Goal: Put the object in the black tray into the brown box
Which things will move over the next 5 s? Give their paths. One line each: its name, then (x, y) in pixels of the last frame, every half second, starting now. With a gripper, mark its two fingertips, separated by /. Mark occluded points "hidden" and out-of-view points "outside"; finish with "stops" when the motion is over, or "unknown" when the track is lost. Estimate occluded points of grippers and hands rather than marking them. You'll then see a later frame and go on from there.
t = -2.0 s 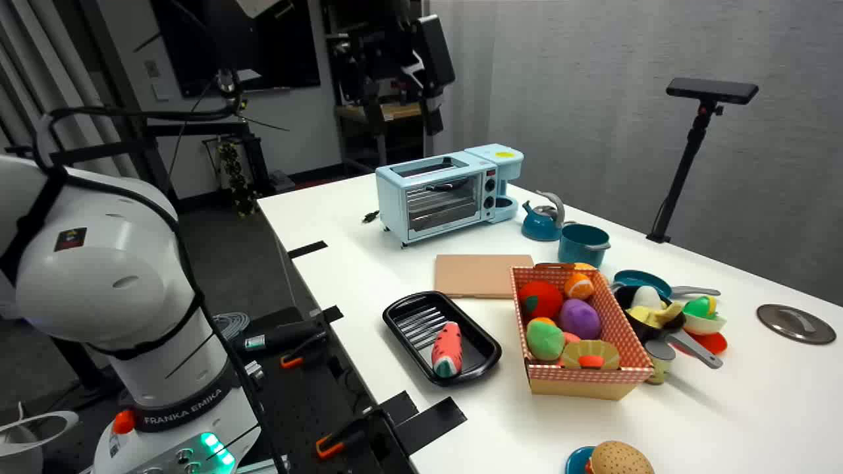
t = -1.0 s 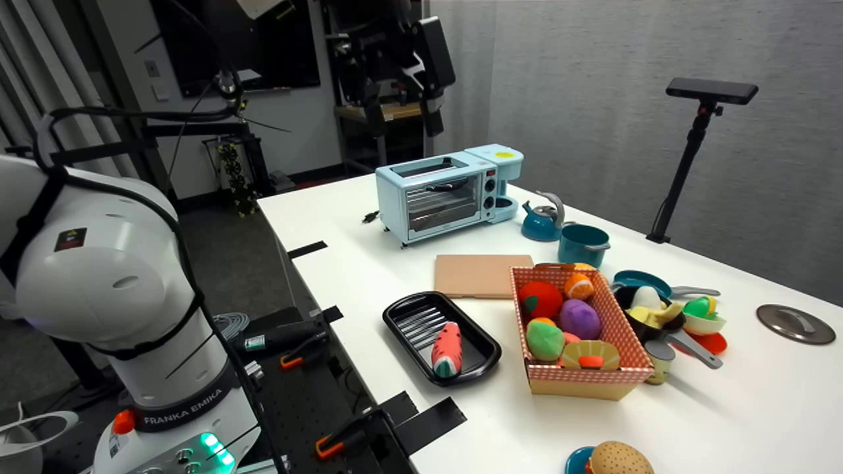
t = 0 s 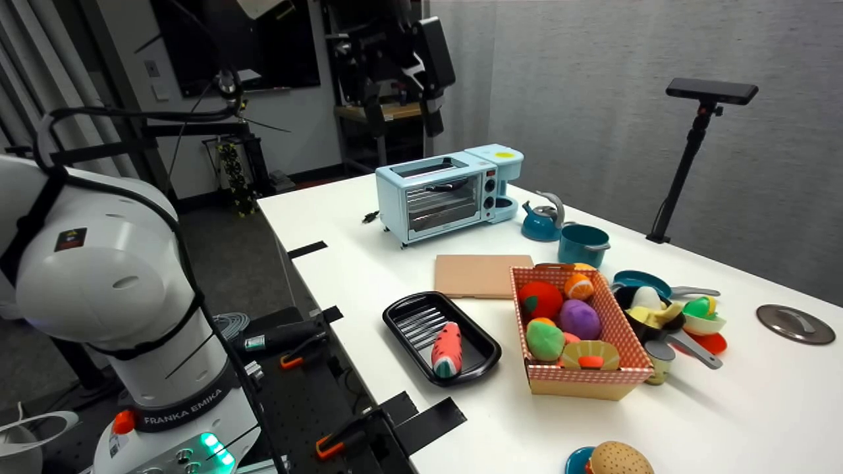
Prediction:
gripper: (436, 133)/(385, 135) (436, 133)/(385, 135) (436, 133)/(385, 135) (437, 142)/(386, 142) (442, 169)/(391, 164) (452, 203)/(401, 193) (493, 216)/(441, 209) (503, 239)/(452, 231) (491, 269)/(441, 258) (485, 280)/(436, 268) (483, 282)/(435, 269)

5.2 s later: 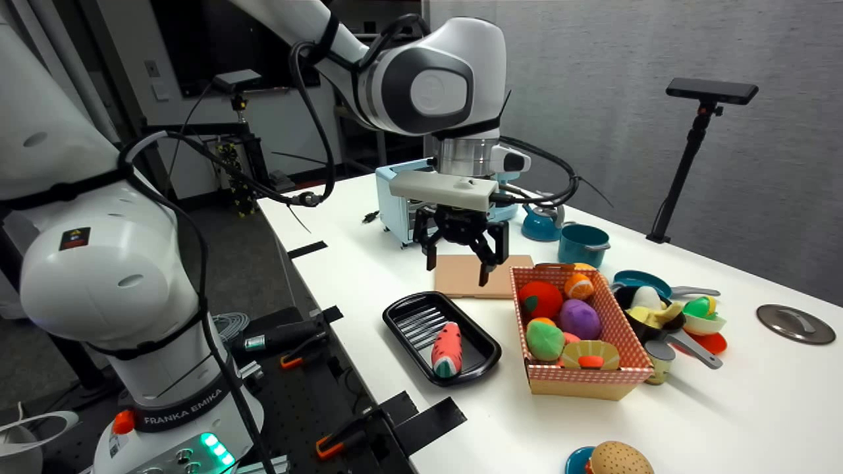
plush watermelon slice: (447, 349) (447, 349) (447, 349) (446, 349) (443, 350) (448, 344) (453, 337) (499, 292) (545, 246) (575, 237) (573, 300)
gripper: (482, 283)/(434, 270) (490, 286)/(442, 272) (503, 324)/(457, 306) (477, 341)/(436, 321) (456, 350)/(423, 332) (449, 352)/(437, 345) (460, 330)/(456, 327) (502, 267)/(497, 265) (557, 217)/(551, 216) (589, 214)/(582, 212) (599, 246)/(565, 235)

